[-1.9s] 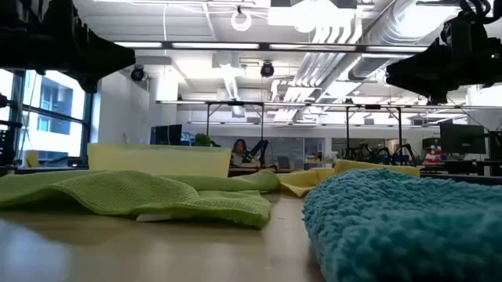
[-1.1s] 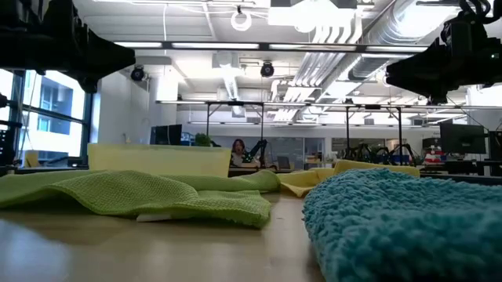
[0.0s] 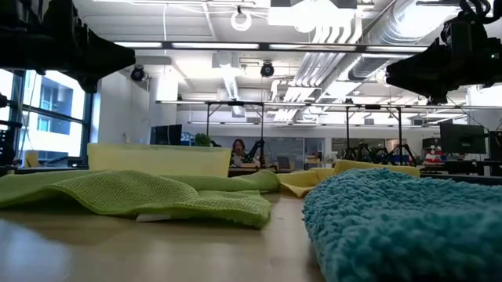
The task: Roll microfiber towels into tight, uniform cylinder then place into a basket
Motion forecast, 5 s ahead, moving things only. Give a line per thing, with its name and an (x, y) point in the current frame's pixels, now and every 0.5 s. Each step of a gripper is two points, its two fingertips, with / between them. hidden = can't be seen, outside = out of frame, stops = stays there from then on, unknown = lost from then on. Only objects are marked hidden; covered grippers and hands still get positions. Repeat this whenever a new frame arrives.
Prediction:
green microfiber towel: (135, 195) (135, 195) (135, 195) (135, 195) (135, 195) (135, 195) (135, 195) (135, 195) (135, 195) (135, 195) (115, 193)
left gripper: (135, 61)/(133, 52) (135, 61)/(133, 52) (135, 61)/(133, 52) (135, 63)/(133, 54) (140, 55)/(139, 48) (154, 34)/(152, 29) (168, 13)/(165, 11) (188, 14)/(185, 13) (197, 83)/(198, 80) (174, 146)/(181, 143) (92, 180)/(104, 178)
right gripper: (387, 68)/(387, 81) (387, 68)/(387, 81) (387, 68)/(387, 81) (387, 68)/(387, 81) (388, 61)/(388, 73) (390, 43)/(391, 55) (392, 24)/(394, 37) (380, 21)/(383, 32) (344, 49)/(348, 59) (325, 72)/(342, 80) (333, 78)/(365, 89)

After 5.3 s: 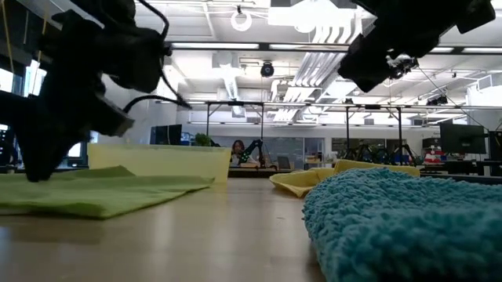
fluffy teal towel: (413, 226) (437, 224) (461, 223) (486, 216) (500, 204) (500, 200) (499, 196) stops
left gripper: (33, 181)/(44, 179) (64, 141)/(75, 142) (95, 102)/(107, 104) (115, 77)/(126, 80) (118, 76)/(129, 79) (122, 77)/(133, 79) (126, 78)/(136, 80) (133, 77)/(142, 78) (144, 74)/(152, 74) (147, 75)/(154, 75) (154, 78)/(161, 77)
right gripper: (339, 72)/(365, 91) (385, 120)/(408, 133) (431, 167)/(452, 175) (459, 196)/(478, 200) outside outside outside outside (383, 149)/(390, 150) (341, 167)/(356, 165) (337, 168)/(351, 166)

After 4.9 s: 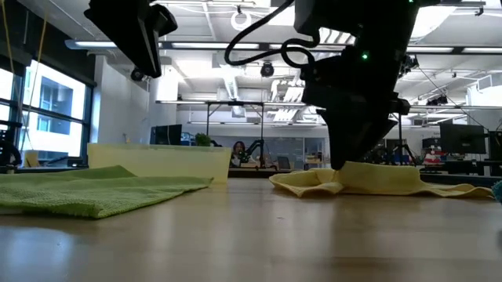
yellow microfiber towel: (370, 182) (370, 182) (374, 182) (374, 168) (373, 153) (372, 144) (370, 143) (368, 141) (366, 140) (361, 137) (352, 133)
left gripper: (153, 77)/(160, 76) (160, 81)/(167, 80) (162, 81)/(169, 79) (226, 76)/(232, 73) (291, 71)/(295, 66) (330, 69)/(334, 63) (333, 71)/(337, 65) (335, 72)/(340, 66) (304, 118)/(309, 112) (268, 159)/(272, 155) (247, 143)/(251, 139)
right gripper: (336, 168)/(351, 166) (344, 168)/(351, 166) (362, 164)/(367, 164) (362, 116)/(369, 116) (363, 69)/(371, 68) (362, 40)/(370, 38) (356, 37)/(364, 36) (351, 34)/(359, 33) (348, 30)/(356, 30) (343, 25)/(352, 25) (340, 18)/(348, 18)

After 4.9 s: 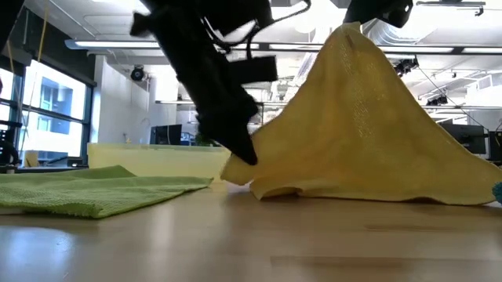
yellow microfiber towel: (358, 136) (322, 113) (276, 80) (290, 89) (305, 97) (315, 107) (331, 147) (340, 163) (326, 168) (313, 169) (312, 174)
left gripper: (253, 164)/(257, 161) (226, 65)/(230, 62) (215, 15)/(219, 12) (233, 30)/(238, 27) (252, 45)/(256, 42) (267, 62)/(271, 58) (276, 123)/(281, 119) (280, 146)/(285, 142) (267, 146)/(270, 143) (264, 151)/(267, 148) (261, 164)/(264, 160)
right gripper: (343, 24)/(351, 24) (332, 1)/(339, 1) (340, 9)/(345, 9) (348, 22)/(353, 22) (356, 36)/(361, 35) (363, 50)/(367, 49) (400, 120)/(405, 120) (425, 146)/(431, 146) (376, 139)/(382, 139) (361, 150)/(366, 150) (355, 158)/(360, 158)

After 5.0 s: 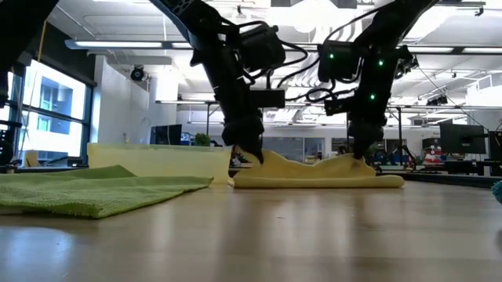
yellow microfiber towel: (312, 174) (308, 175) (308, 175) (308, 175) (309, 173) (321, 178) (323, 181) (333, 183) (345, 184) (349, 185) (352, 186)
left gripper: (261, 164)/(264, 160) (264, 162)/(267, 159) (263, 162)/(266, 159) (259, 159)/(262, 156) (250, 152)/(255, 149) (268, 167)/(273, 164) (283, 179)/(289, 177) (302, 172)/(309, 169) (315, 164)/(322, 162) (314, 176)/(321, 173) (312, 185)/(320, 182)
right gripper: (355, 158)/(360, 158) (350, 159)/(361, 161) (352, 165)/(361, 167) (363, 178)/(372, 178) (365, 175)/(374, 175) (367, 177)/(375, 177) (366, 177)/(374, 178) (373, 179)/(382, 179) (374, 178)/(382, 178) (353, 172)/(360, 173) (335, 169)/(341, 171)

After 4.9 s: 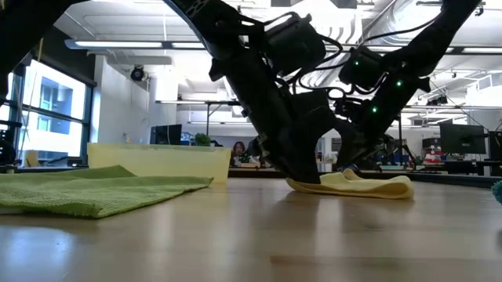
yellow microfiber towel: (352, 186) (351, 186) (350, 186) (350, 186) (353, 186) (364, 186) (366, 186) (367, 186) (374, 186) (375, 186) (377, 184)
left gripper: (312, 185)/(320, 183) (312, 183)/(319, 181) (311, 184)/(318, 182) (310, 184)/(317, 182) (309, 186)/(317, 183) (328, 173)/(335, 170) (313, 177)/(323, 169) (309, 182)/(323, 171) (315, 193)/(328, 182) (315, 190)/(324, 181) (314, 171)/(321, 166)
right gripper: (336, 167)/(342, 168) (331, 179)/(337, 181) (349, 180)/(356, 181) (367, 181)/(374, 182) (376, 182)/(382, 182) (364, 170)/(371, 171) (394, 163)/(407, 164) (407, 169)/(441, 175) (409, 185)/(441, 197) (428, 184)/(439, 196) (429, 178)/(436, 186)

